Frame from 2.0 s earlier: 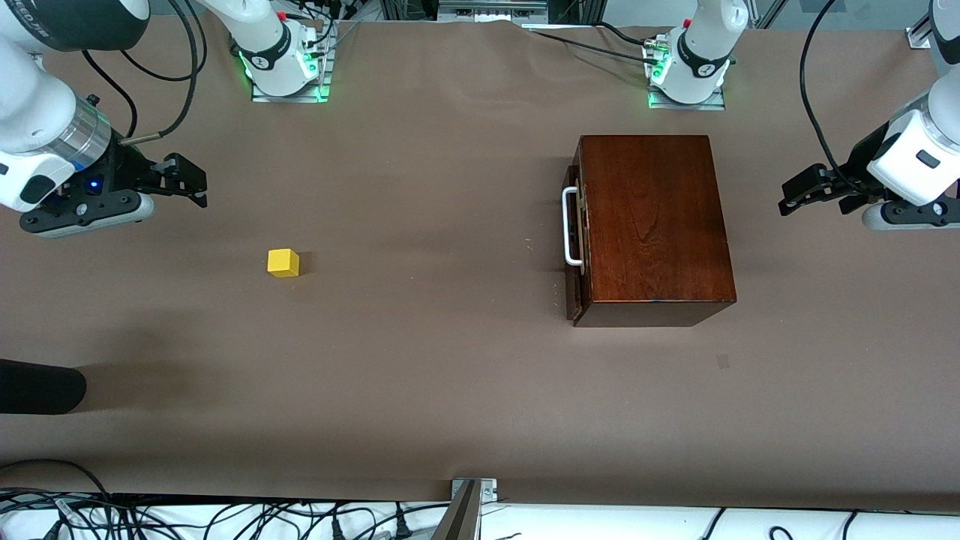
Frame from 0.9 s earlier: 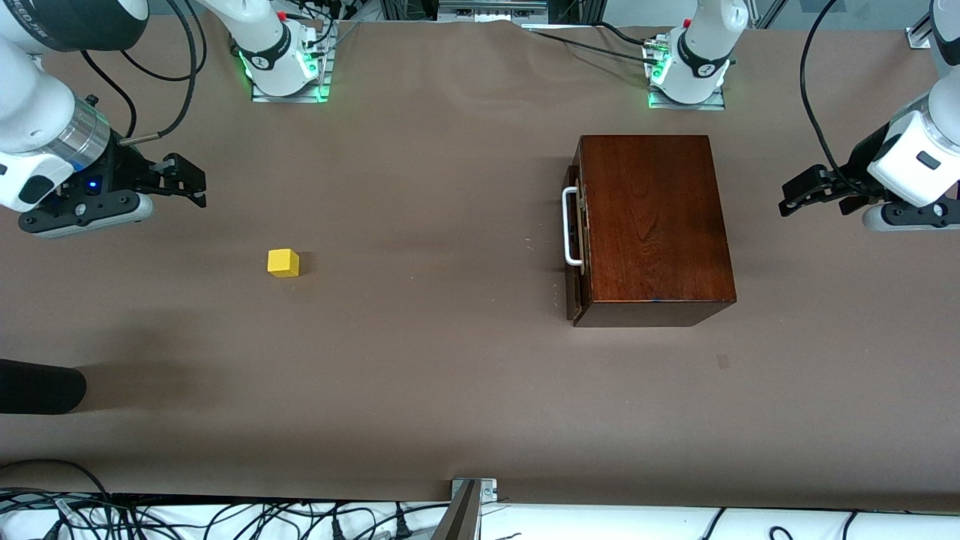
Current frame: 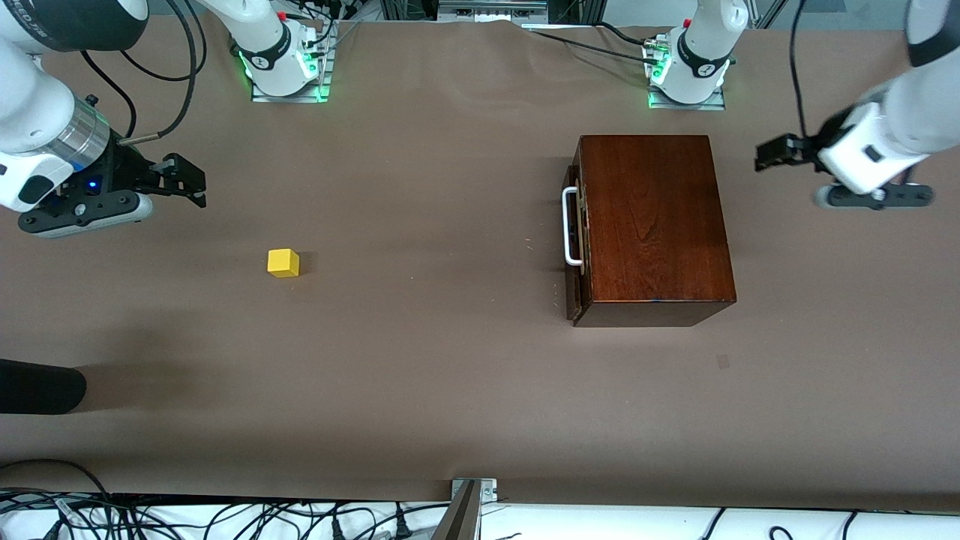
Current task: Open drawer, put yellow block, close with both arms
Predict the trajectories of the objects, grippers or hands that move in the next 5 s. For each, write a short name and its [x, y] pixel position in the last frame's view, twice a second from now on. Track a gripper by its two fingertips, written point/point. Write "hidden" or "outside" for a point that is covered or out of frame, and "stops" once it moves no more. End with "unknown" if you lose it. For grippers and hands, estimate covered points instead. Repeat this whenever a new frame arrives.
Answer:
wooden drawer with white handle: [638, 228] [638, 228] [638, 228] [638, 228] [638, 228] [638, 228] [635, 228] [620, 228] [608, 228] [597, 228] [585, 228]
robot's left gripper: [761, 159]/[819, 160] [653, 159]/[706, 169] [560, 191]/[608, 196] [539, 204]/[584, 204] [531, 213]/[574, 211] [534, 220]/[575, 219] [526, 228]/[567, 225] [508, 230]/[548, 227] [469, 230]/[510, 229] [470, 229]/[511, 227] [492, 205]/[538, 203]
robot's right gripper: [142, 216]/[201, 204] [141, 216]/[201, 204] [141, 216]/[201, 204] [141, 216]/[200, 204] [140, 217]/[200, 204] [147, 219]/[207, 206] [186, 241]/[239, 227] [211, 253]/[259, 240] [242, 267]/[284, 257] [258, 266]/[296, 257] [258, 264]/[292, 257]

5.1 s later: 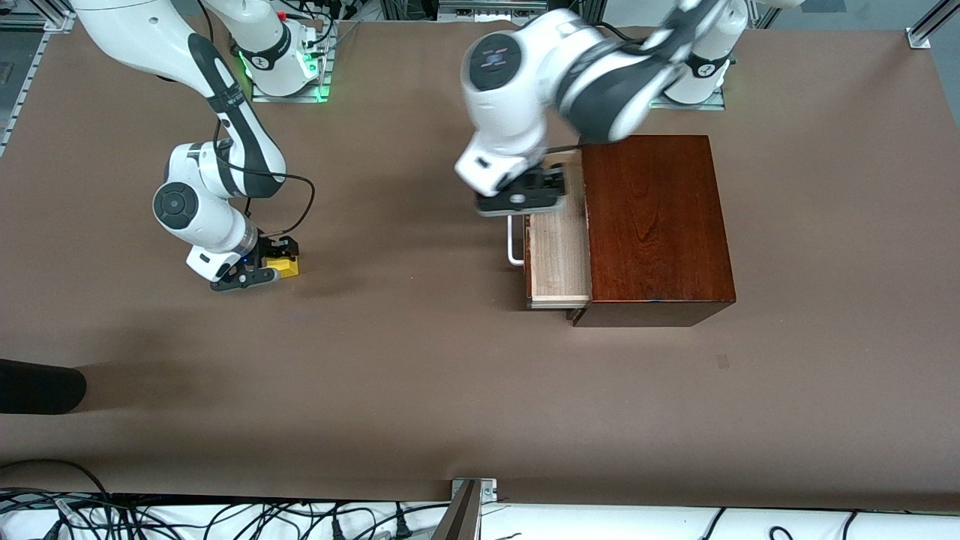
yellow block: [283, 262] [279, 267] [286, 268] [394, 239] [506, 208] [558, 185] [557, 189] [553, 199] stops
robot's left gripper: [501, 202]/[548, 198] [619, 207]/[677, 198] [726, 202]/[789, 202] [797, 187]/[861, 184] [791, 183]/[853, 181] [789, 183]/[852, 181] [788, 183]/[851, 181] [787, 182]/[850, 180] [785, 181]/[848, 180] [783, 180]/[846, 179] [777, 175]/[841, 175]
robot's right gripper: [259, 264]/[292, 258] [266, 267]/[288, 263] [271, 268]/[297, 259] [379, 240]/[402, 221] [501, 215]/[510, 190] [555, 197]/[554, 174] [551, 204]/[546, 183] [550, 211]/[544, 190] [545, 215]/[542, 194] [548, 220]/[544, 189] [552, 212]/[550, 175]

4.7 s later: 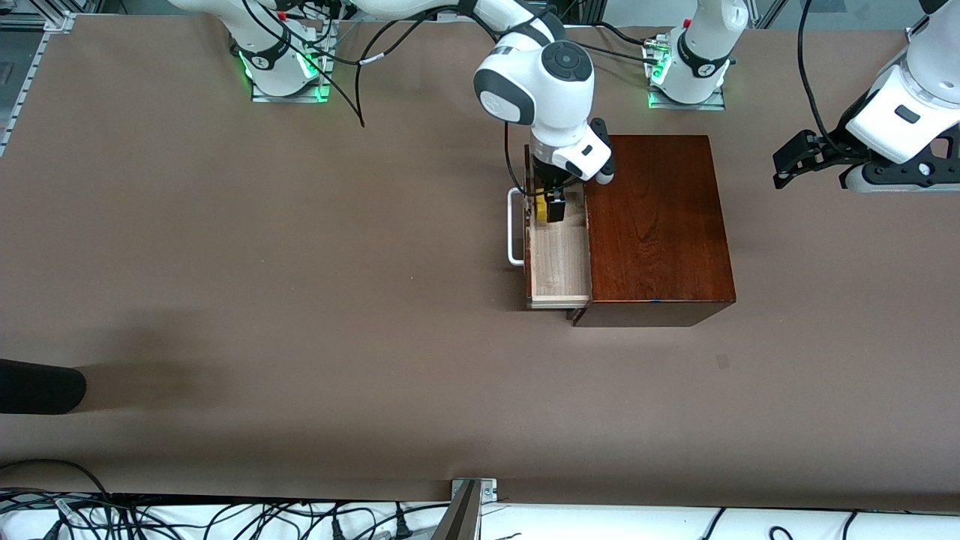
wooden drawer with white handle: [583, 228] [583, 228] [583, 228] [583, 228] [583, 228] [583, 228] [591, 228] [616, 228] [638, 228] stops
robot's left gripper: [782, 178]/[845, 178] [773, 173]/[836, 174] [749, 152]/[807, 176] [629, 139]/[648, 186] [526, 153]/[533, 199] [489, 196]/[481, 238] [509, 204]/[499, 244] [551, 208]/[542, 249] [572, 210]/[564, 252] [592, 214]/[588, 263] [729, 219]/[747, 276]
robot's right gripper: [552, 220]/[547, 184] [547, 203]/[546, 164] [442, 244]/[463, 199] [307, 256]/[353, 209] [190, 221]/[251, 184] [138, 190]/[201, 158] [130, 165]/[196, 143] [119, 167]/[185, 149] [108, 174]/[175, 156] [117, 180]/[182, 163] [115, 182]/[181, 165]

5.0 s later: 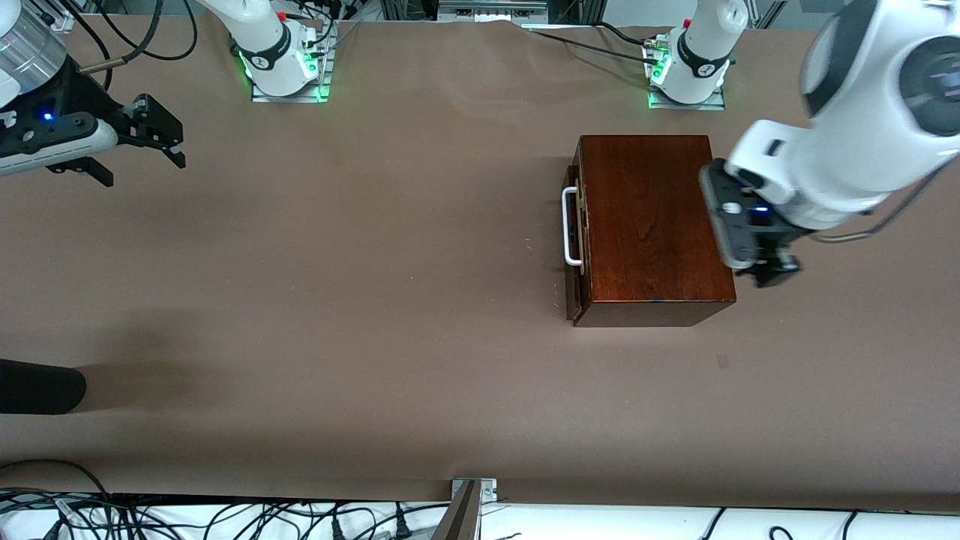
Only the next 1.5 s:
robot's left gripper: [731, 219]/[749, 276] [777, 195]/[835, 231] [803, 196]/[869, 204] [811, 199]/[874, 202]

